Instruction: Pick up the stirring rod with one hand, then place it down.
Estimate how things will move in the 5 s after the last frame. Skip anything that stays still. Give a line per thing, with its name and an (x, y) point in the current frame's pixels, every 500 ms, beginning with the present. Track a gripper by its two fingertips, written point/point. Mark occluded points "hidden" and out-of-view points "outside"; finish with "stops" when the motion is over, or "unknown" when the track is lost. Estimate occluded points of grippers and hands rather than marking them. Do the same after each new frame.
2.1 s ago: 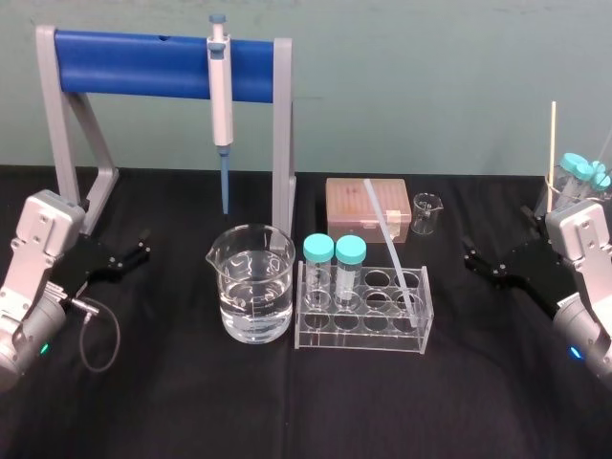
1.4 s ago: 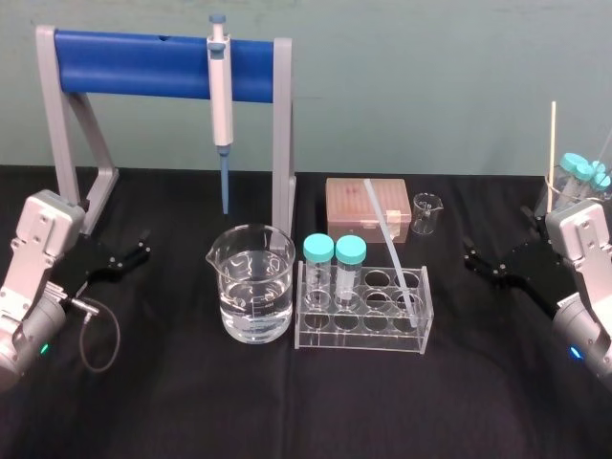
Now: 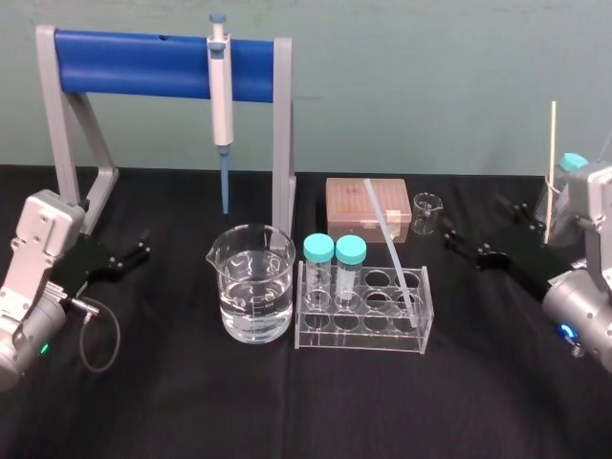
translucent white stirring rod: (391, 252) (391, 252) (391, 252) (391, 252) (391, 252) (392, 252) (398, 250) (402, 249) (405, 238) (414, 214) (429, 189)
robot's right gripper: (436, 218)/(486, 200) (384, 202)/(431, 181) (360, 209)/(405, 185) (350, 208)/(395, 185) (350, 207)/(395, 185) (353, 205)/(391, 186) (365, 199)/(382, 191) (374, 198)/(378, 196) (378, 183)/(382, 181) (388, 158)/(392, 156) (409, 102)/(414, 100)

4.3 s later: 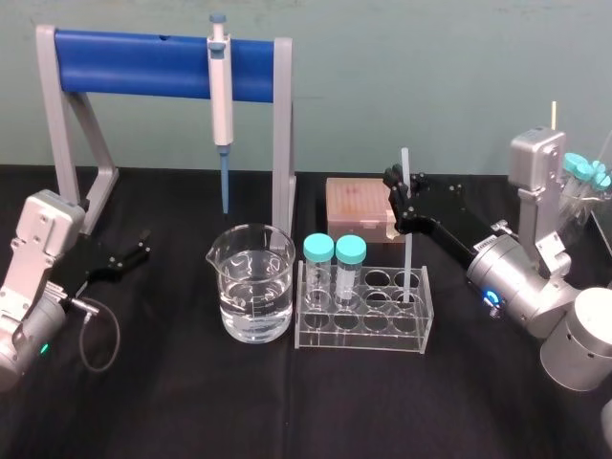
translucent white stirring rod: (407, 225) (423, 199) (439, 173) (451, 154) (451, 157) (450, 160) (450, 163) (450, 163) (448, 167) (442, 186) (428, 201)
robot's right gripper: (385, 169)/(389, 167) (398, 126)/(402, 124) (426, 88)/(431, 86) (433, 93)/(438, 90) (429, 99)/(434, 97) (428, 101)/(432, 98) (430, 102)/(435, 99) (430, 102)/(435, 100) (429, 102)/(434, 100) (418, 135)/(422, 133) (406, 147)/(411, 145)

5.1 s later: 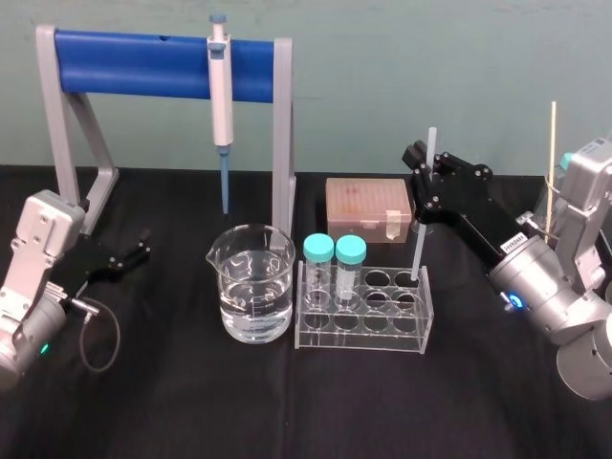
translucent white stirring rod: (426, 204) (417, 214) (408, 225) (402, 233) (402, 236) (402, 239) (400, 243) (398, 246) stops
robot's right gripper: (405, 147)/(409, 144) (394, 145)/(398, 143) (384, 164)/(388, 161) (377, 183)/(381, 181) (374, 189)/(378, 186) (370, 189)/(380, 183) (357, 192)/(390, 176) (351, 196)/(397, 173) (430, 146)/(486, 135) (450, 188)/(504, 180) (451, 184)/(505, 177)

